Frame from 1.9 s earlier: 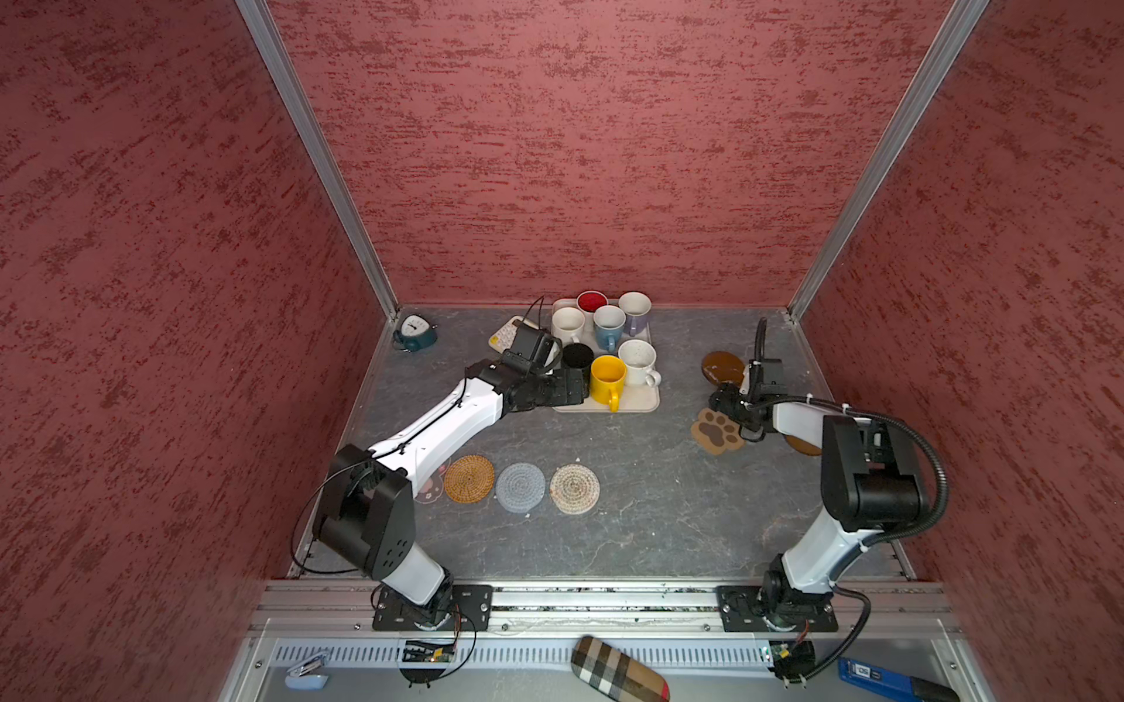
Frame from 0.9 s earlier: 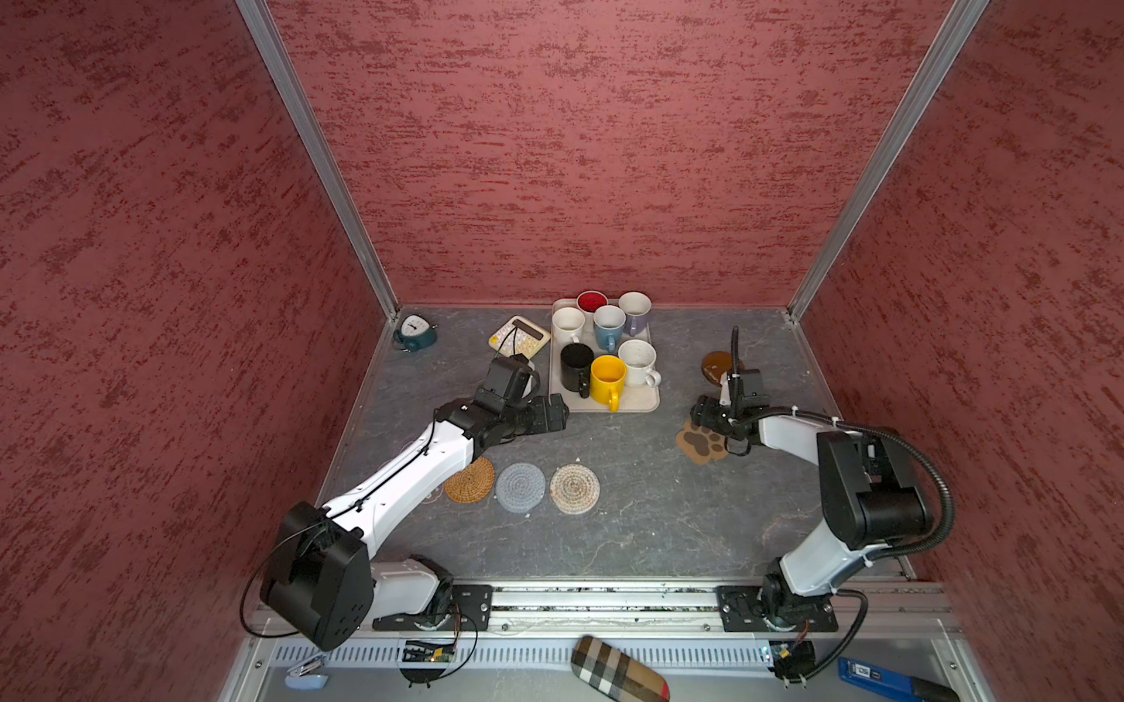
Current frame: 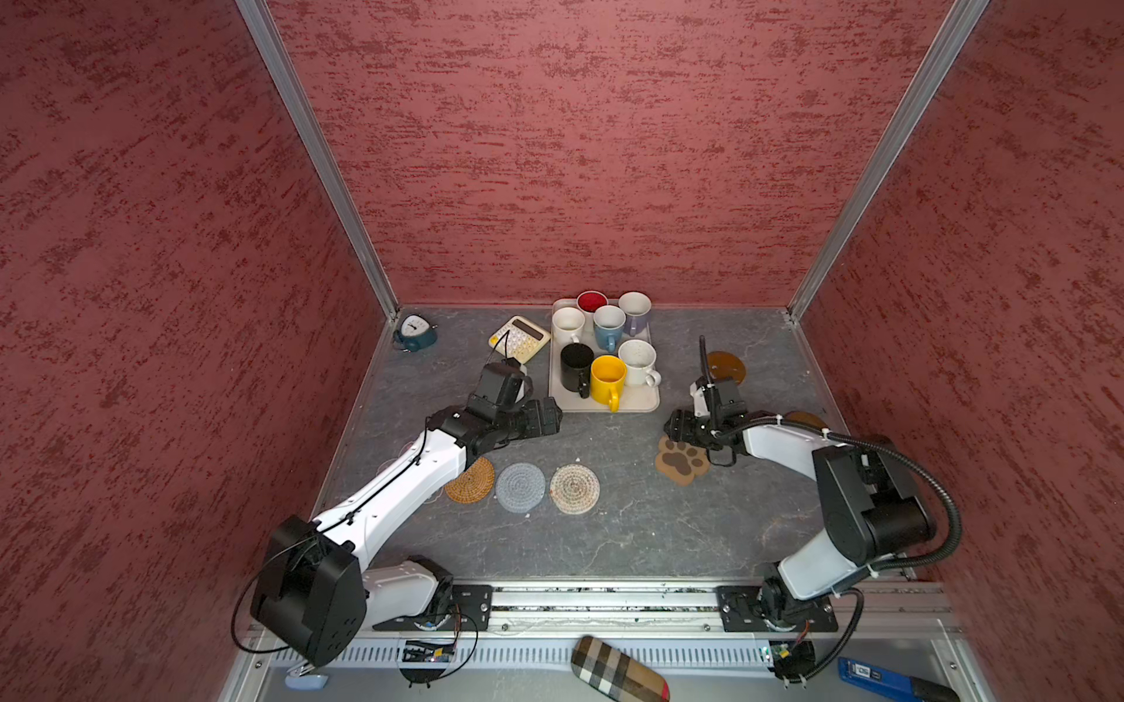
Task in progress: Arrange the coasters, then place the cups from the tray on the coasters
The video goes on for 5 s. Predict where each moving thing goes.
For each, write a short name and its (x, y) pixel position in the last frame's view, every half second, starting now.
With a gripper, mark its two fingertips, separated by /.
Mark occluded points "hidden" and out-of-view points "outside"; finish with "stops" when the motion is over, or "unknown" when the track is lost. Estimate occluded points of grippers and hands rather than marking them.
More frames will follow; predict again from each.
paw-print cork coaster: (681, 460) (666, 481) (666, 484) (666, 486) (666, 486) (663, 486) (649, 486) (634, 487) stops
robot's left gripper: (521, 421)/(561, 415) (520, 422)/(560, 415) (520, 421)/(560, 413) (520, 420)/(559, 413) (518, 423)/(558, 416) (518, 423)/(558, 416) (515, 426)/(554, 418) (509, 427)/(549, 418) (507, 427)/(547, 418) (510, 413)/(549, 404) (520, 384)/(560, 375)
robot's right gripper: (663, 429)/(689, 435) (641, 448)/(667, 452) (645, 443)/(677, 446) (658, 464)/(692, 466) (662, 470)/(693, 472) (658, 475)/(688, 477) (645, 476)/(672, 476) (625, 476)/(652, 473) (622, 476)/(651, 473) (627, 453)/(660, 449) (661, 418)/(697, 421)

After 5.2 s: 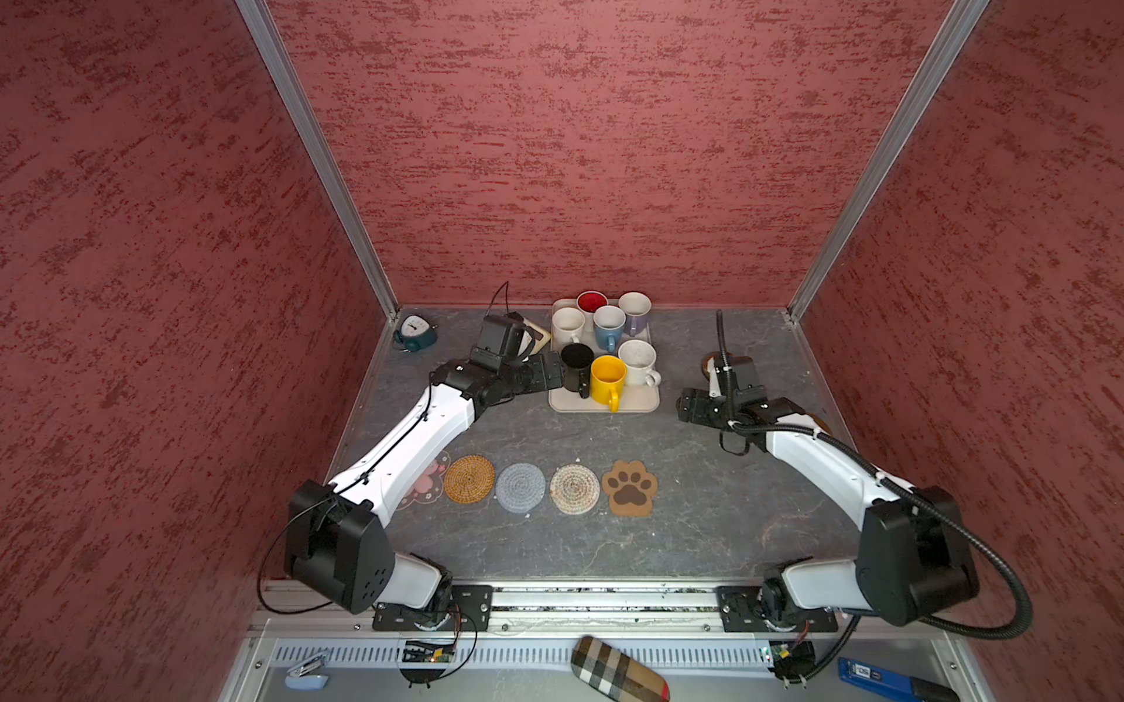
robot's left gripper: (526, 377)/(566, 370) (538, 366)/(577, 359) (546, 357)/(586, 352) (541, 368)/(581, 364) (538, 376)/(577, 372) (537, 380)/(576, 376) (537, 388)/(577, 384) (533, 398)/(573, 393) stops
robot's right gripper: (676, 404)/(711, 411) (701, 367)/(734, 380) (707, 336)/(738, 349) (709, 339)/(740, 349) (715, 347)/(745, 357) (715, 354)/(745, 364) (716, 362)/(745, 372) (714, 359)/(745, 369) (717, 347)/(747, 358) stops

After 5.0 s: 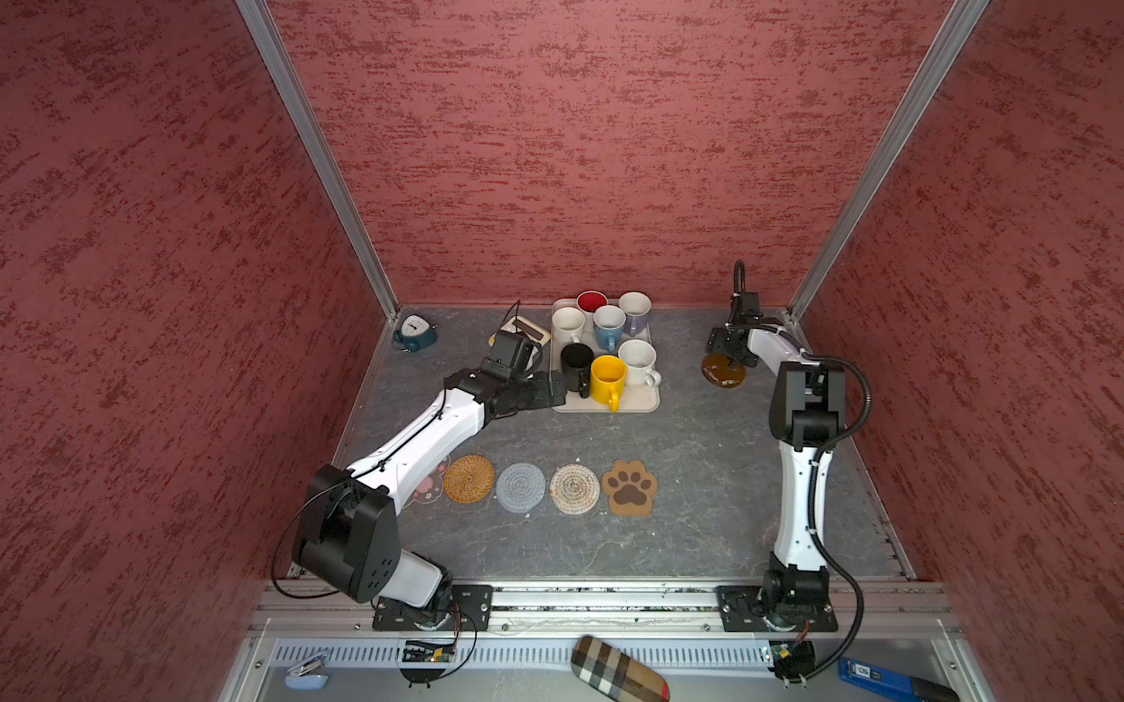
glossy dark brown round coaster: (722, 369) (726, 378) (728, 398) (722, 422) (708, 444) (696, 456) (689, 462) (687, 463) stops
robot's left gripper: (525, 396)/(565, 390) (524, 402)/(563, 394) (522, 412)/(560, 404) (528, 423)/(565, 416) (532, 428)/(569, 422) stops
robot's right gripper: (716, 348)/(745, 358) (717, 358)/(746, 367) (718, 374)/(748, 384) (711, 399)/(741, 410) (699, 420)/(729, 433) (683, 435)/(715, 446) (676, 448)/(709, 457) (677, 444)/(712, 450) (669, 431)/(703, 435) (674, 440)/(707, 443) (673, 450)/(705, 453)

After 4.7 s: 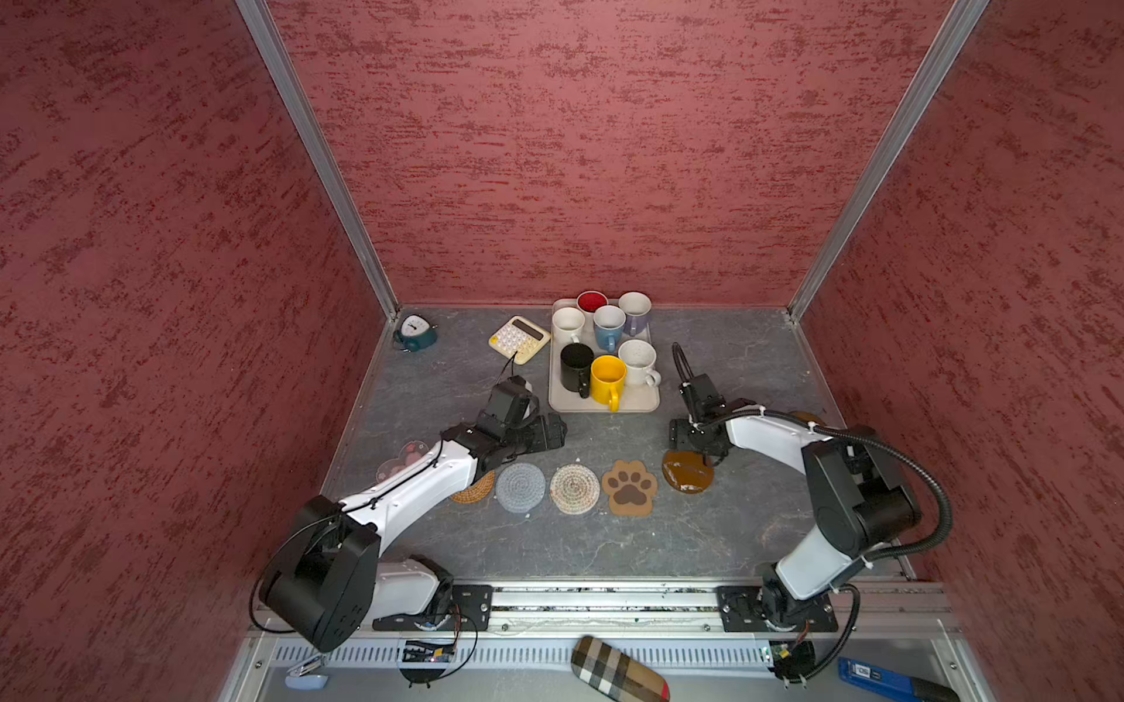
robot's left gripper: (528, 436)/(566, 429) (529, 435)/(566, 428) (531, 429)/(569, 422) (536, 398)/(576, 393) (552, 375)/(592, 371) (568, 359)/(607, 356) (569, 363)/(608, 360) (566, 369)/(604, 367) (558, 366)/(597, 364) (548, 374)/(587, 369) (550, 390)/(589, 385)
robot's right gripper: (673, 443)/(705, 446) (674, 454)/(706, 457) (671, 432)/(706, 437) (702, 405)/(736, 415) (737, 379)/(769, 396) (773, 383)/(802, 404) (796, 390)/(824, 412) (808, 399)/(835, 424) (803, 400)/(829, 424) (791, 399)/(818, 421) (779, 408)/(808, 429)

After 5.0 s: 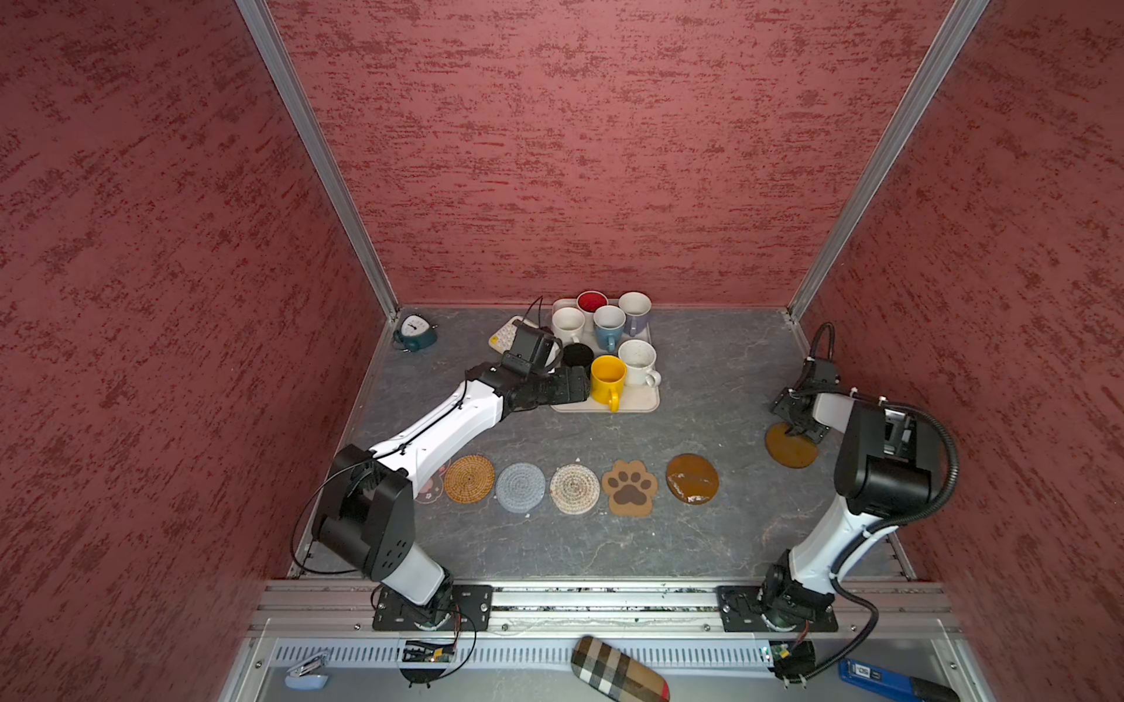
brown round wooden coaster: (790, 444) (782, 447) (772, 451) (763, 456) (756, 462) (748, 469) (745, 475) stops
robot's left gripper: (550, 392)/(589, 387) (548, 411)/(587, 406) (544, 423)/(583, 418) (540, 431)/(577, 426) (538, 441)/(574, 435) (534, 444)/(570, 438) (532, 447)/(568, 440) (532, 445)/(568, 438) (527, 428)/(566, 421) (517, 407)/(557, 399) (503, 404)/(544, 395)
robot's right gripper: (779, 409)/(808, 430) (776, 419)/(805, 440) (760, 422)/(791, 440) (750, 425)/(781, 442) (741, 432)/(772, 449) (735, 443)/(767, 458) (728, 450)/(761, 464) (731, 426)/(766, 438) (717, 412)/(751, 421) (703, 372)/(724, 375) (665, 367)/(685, 366)

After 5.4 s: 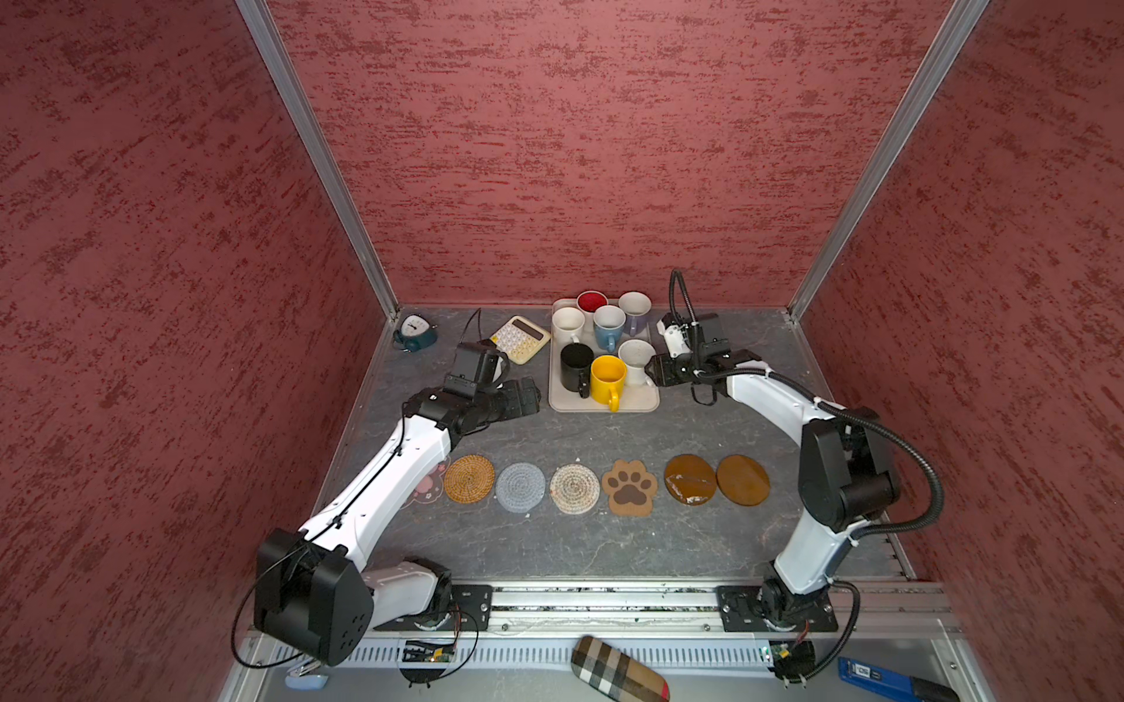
white mug: (638, 363) (638, 363) (636, 362) (635, 359) (636, 358) (642, 355) (666, 360) (701, 389) (730, 421) (749, 450) (759, 465)
robot's left gripper: (498, 405)/(539, 395) (497, 407)/(538, 398) (498, 410)/(538, 400) (497, 411)/(537, 401) (497, 410)/(537, 400) (492, 415)/(532, 405) (505, 422)/(547, 416) (526, 422)/(567, 419) (538, 426)/(578, 424) (549, 427)/(587, 425) (551, 428)/(588, 426)
robot's right gripper: (645, 370)/(665, 366) (643, 379)/(663, 374) (640, 380)/(655, 375) (640, 378)/(648, 376) (641, 378)/(647, 376) (645, 375)/(652, 373) (665, 377)/(673, 376) (704, 413)/(712, 414) (727, 443)/(736, 445) (748, 474)/(757, 478) (754, 487)/(763, 492)

